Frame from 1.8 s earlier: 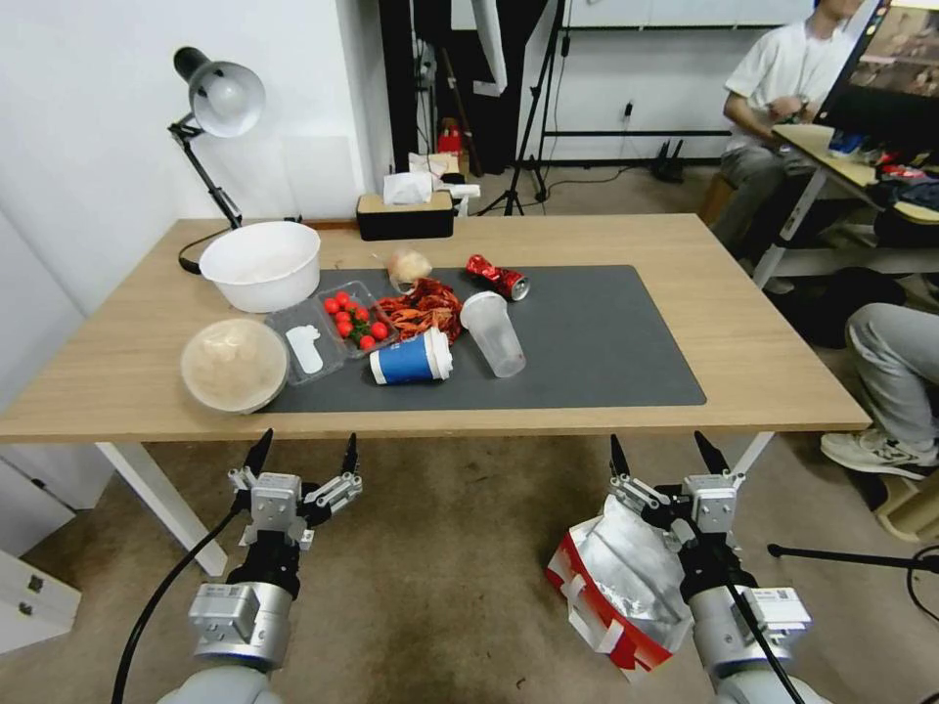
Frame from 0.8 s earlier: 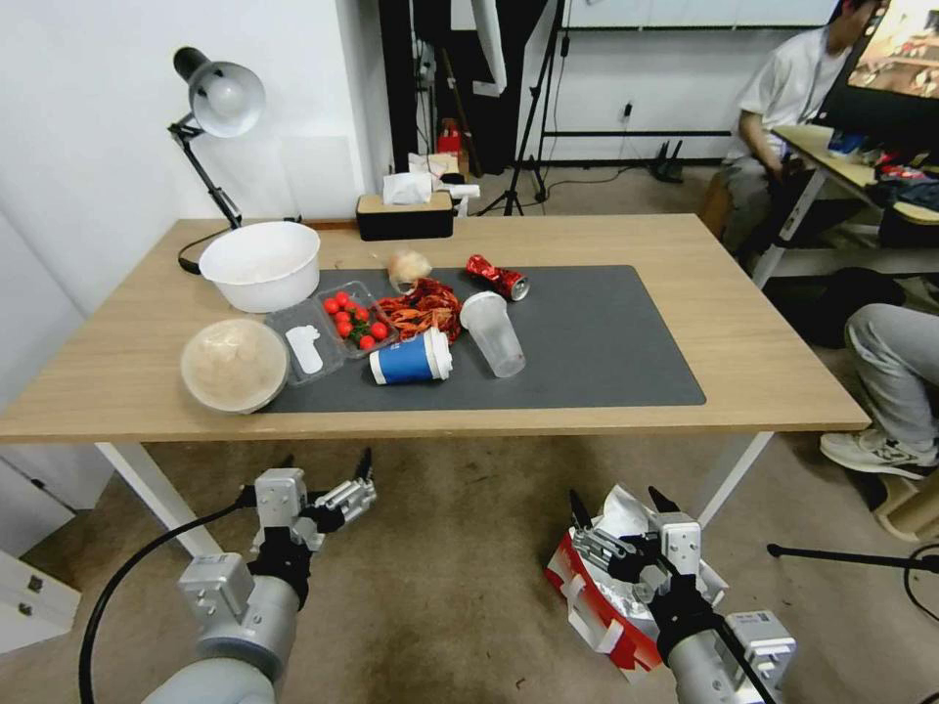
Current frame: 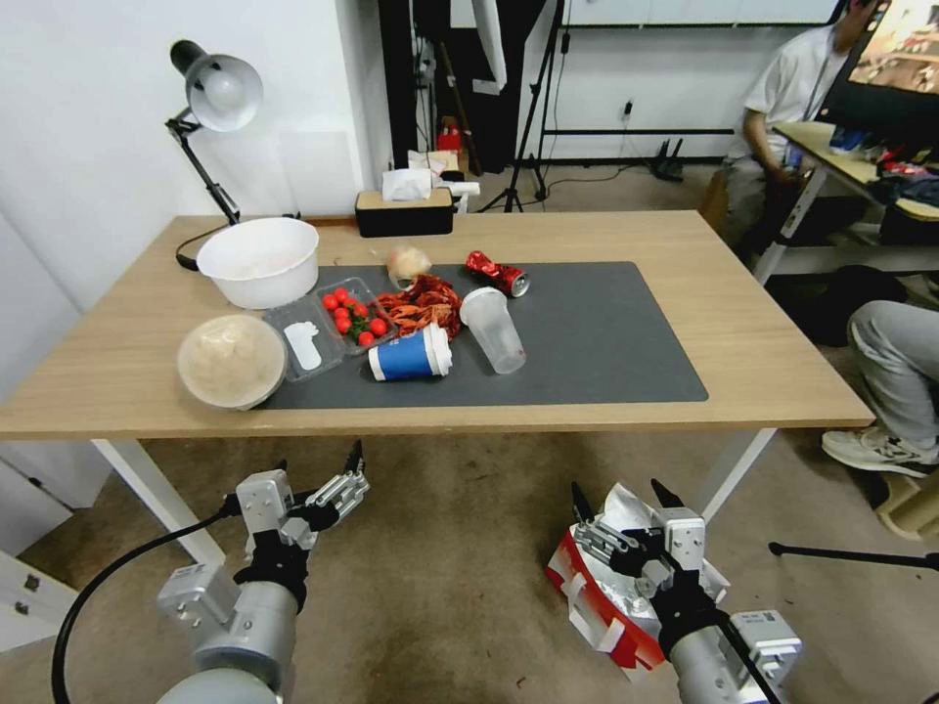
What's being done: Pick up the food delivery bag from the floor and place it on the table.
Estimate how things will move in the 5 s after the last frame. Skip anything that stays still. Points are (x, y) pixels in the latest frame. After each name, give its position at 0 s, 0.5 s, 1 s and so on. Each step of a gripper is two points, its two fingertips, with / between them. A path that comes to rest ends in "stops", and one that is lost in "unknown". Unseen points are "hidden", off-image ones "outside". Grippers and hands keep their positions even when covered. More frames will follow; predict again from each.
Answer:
red and white food delivery bag: (629, 584) (632, 579) (635, 577) (638, 574) (641, 570) (644, 566) (647, 562) (650, 558) (654, 555) (658, 551) (662, 548)

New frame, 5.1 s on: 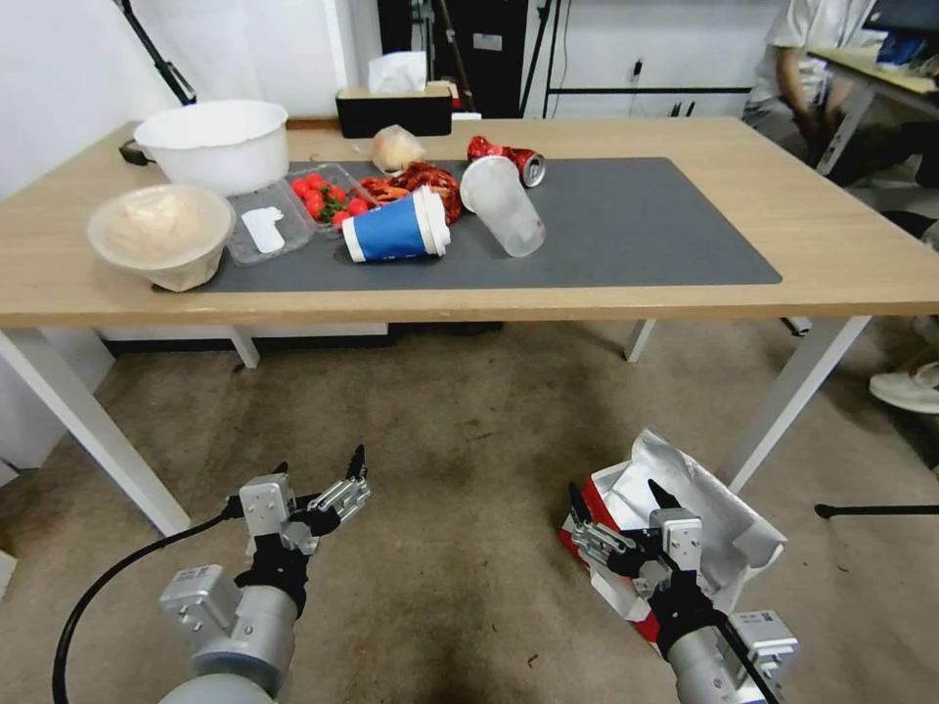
red and white food delivery bag: (663, 547) (668, 543) (672, 538) (676, 534) (681, 529) (686, 523) (691, 517) stops
robot's left gripper: (290, 463)/(363, 447) (289, 463)/(363, 446) (290, 463)/(363, 447) (293, 463)/(366, 447) (296, 464)/(369, 449) (297, 465)/(369, 449) (296, 465)/(368, 450) (294, 463)/(366, 447) (300, 450)/(373, 439) (304, 440)/(379, 436) (305, 435)/(380, 430)
robot's right gripper: (649, 482)/(573, 485) (649, 482)/(573, 486) (648, 483)/(572, 486) (649, 481)/(573, 484) (650, 481)/(574, 485) (648, 481)/(573, 484) (647, 483)/(572, 486) (647, 483)/(572, 486) (642, 461)/(568, 471) (647, 433)/(583, 459) (696, 381)/(639, 406)

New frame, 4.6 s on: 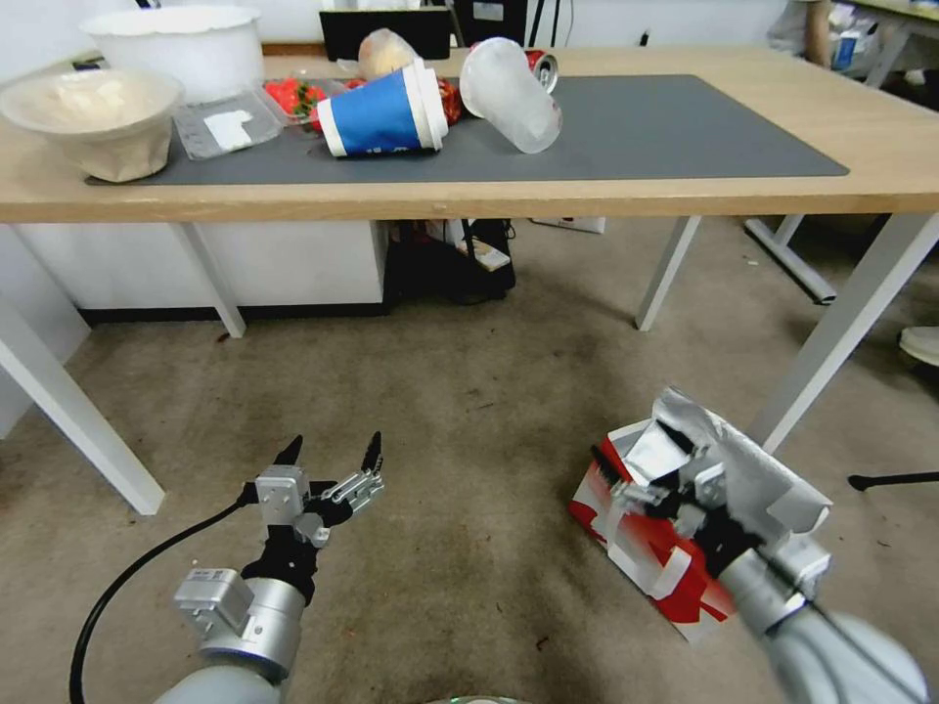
red and white food delivery bag: (693, 516) (693, 516) (693, 516) (693, 516) (692, 516) (691, 515) (681, 507) (638, 498) (598, 524) (584, 550) (585, 564)
robot's left gripper: (305, 438)/(380, 434) (304, 435)/(379, 429) (292, 436)/(368, 428) (286, 440)/(362, 430) (287, 445)/(362, 434) (285, 443)/(361, 433) (281, 444)/(357, 432) (253, 448)/(329, 425) (239, 441)/(318, 419) stops
robot's right gripper: (654, 425)/(592, 451) (702, 381)/(647, 406) (725, 365)/(678, 396) (704, 388)/(667, 422) (689, 403)/(663, 427) (680, 414)/(673, 420) (671, 408)/(671, 408) (620, 376)/(620, 376) (601, 385)/(601, 385) (613, 400)/(613, 400) (620, 418)/(621, 418)

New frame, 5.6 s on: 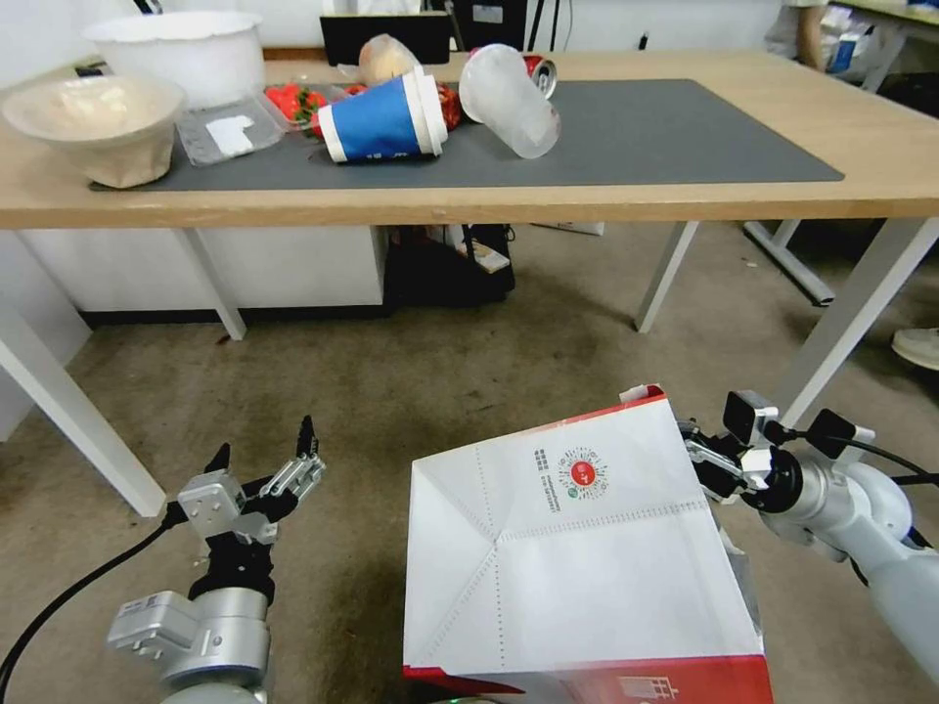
robot's right gripper: (616, 429)/(616, 429) (616, 433)/(616, 433) (612, 438)/(613, 439) (612, 439)/(612, 439) (612, 443)/(612, 443) stops

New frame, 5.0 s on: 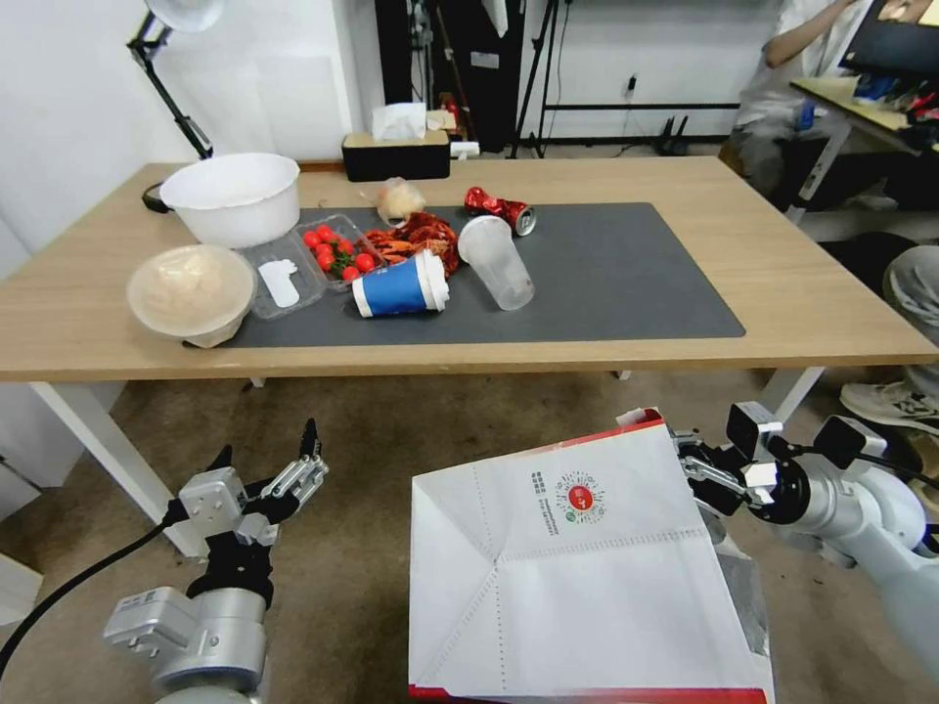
red and white food delivery bag: (584, 587) (585, 588) (585, 591) (584, 591) (582, 591) (582, 592) (582, 593) (579, 581) (579, 500) (605, 362) (648, 281)
robot's right gripper: (615, 448)/(615, 448) (616, 448)/(616, 448) (618, 451)/(618, 451) (617, 452)/(617, 452) (616, 453)/(616, 453) (616, 453)/(616, 453) (617, 454)/(617, 455) (615, 454)/(615, 455) (624, 380)/(624, 380) (686, 200)/(686, 200) (755, 135)/(755, 135)

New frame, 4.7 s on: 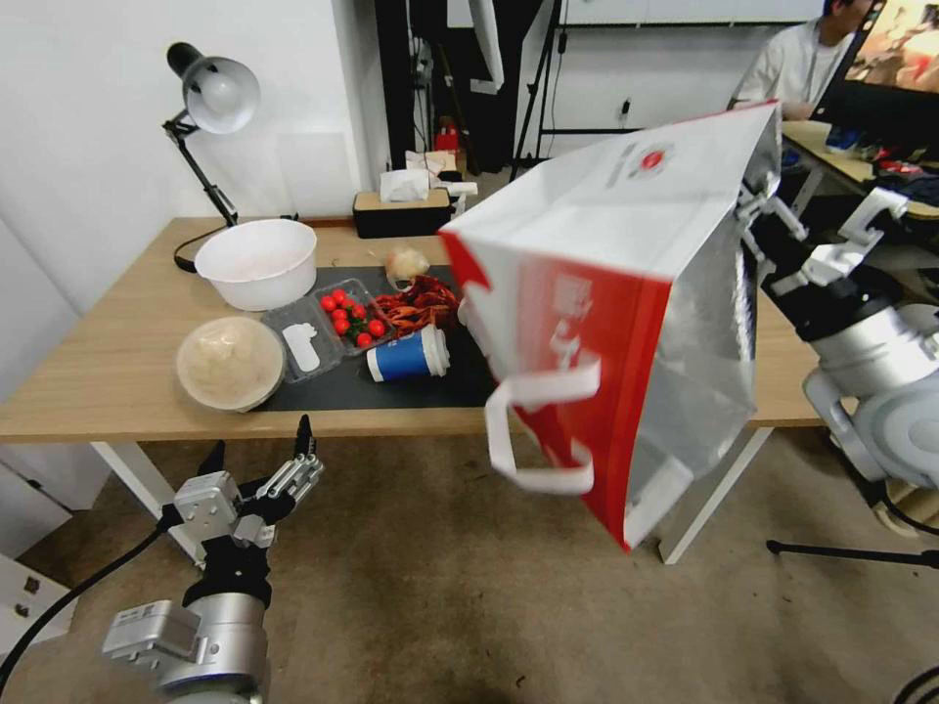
red and white food delivery bag: (622, 302) (665, 267) (682, 267) (698, 267) (698, 257) (690, 249) (675, 246) (661, 246) stops
robot's left gripper: (226, 441)/(307, 416) (235, 445)/(315, 422) (235, 446)/(316, 423) (235, 448)/(316, 425) (235, 450)/(316, 427) (237, 451)/(318, 428) (239, 450)/(321, 428) (237, 446)/(319, 423) (238, 429)/(320, 411) (229, 421)/(315, 410) (243, 447)/(323, 442)
robot's right gripper: (711, 160)/(711, 160) (775, 137)/(774, 137) (791, 157)/(791, 157) (806, 169)/(806, 169) (806, 179)/(806, 178) (820, 180)/(809, 169) (829, 183)/(793, 153) (813, 197)/(762, 167) (785, 228)/(714, 236) (751, 332)/(677, 350) (732, 422)/(662, 430)

